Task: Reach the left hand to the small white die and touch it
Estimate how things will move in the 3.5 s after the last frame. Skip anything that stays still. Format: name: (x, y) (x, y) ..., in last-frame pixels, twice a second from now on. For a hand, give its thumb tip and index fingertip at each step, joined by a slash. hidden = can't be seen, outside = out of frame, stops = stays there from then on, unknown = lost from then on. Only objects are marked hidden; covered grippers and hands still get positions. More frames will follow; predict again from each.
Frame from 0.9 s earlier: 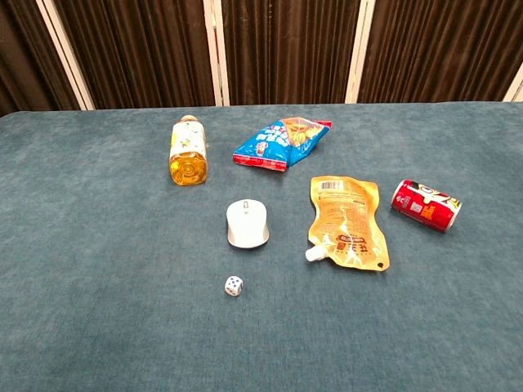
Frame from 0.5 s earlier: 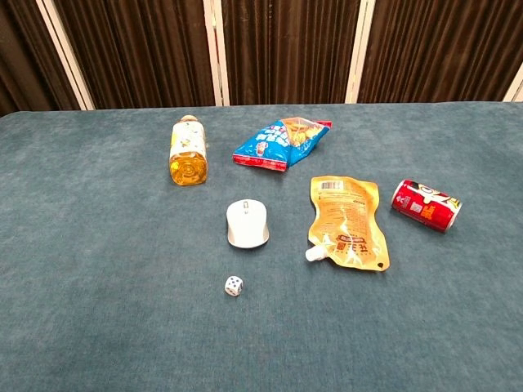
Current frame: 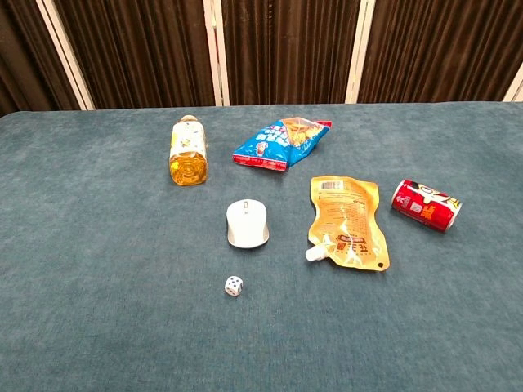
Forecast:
small white die: (234, 286) (234, 286) (234, 286) (234, 286) (234, 286) (231, 289) (225, 293) (218, 297)
five-fingered robot hand: outside (49, 220)/(117, 165) (110, 279)/(177, 232) (158, 307)/(219, 262) (180, 318)/(239, 274) (171, 334)/(233, 284) (151, 339)/(218, 287) (131, 332)/(199, 283)

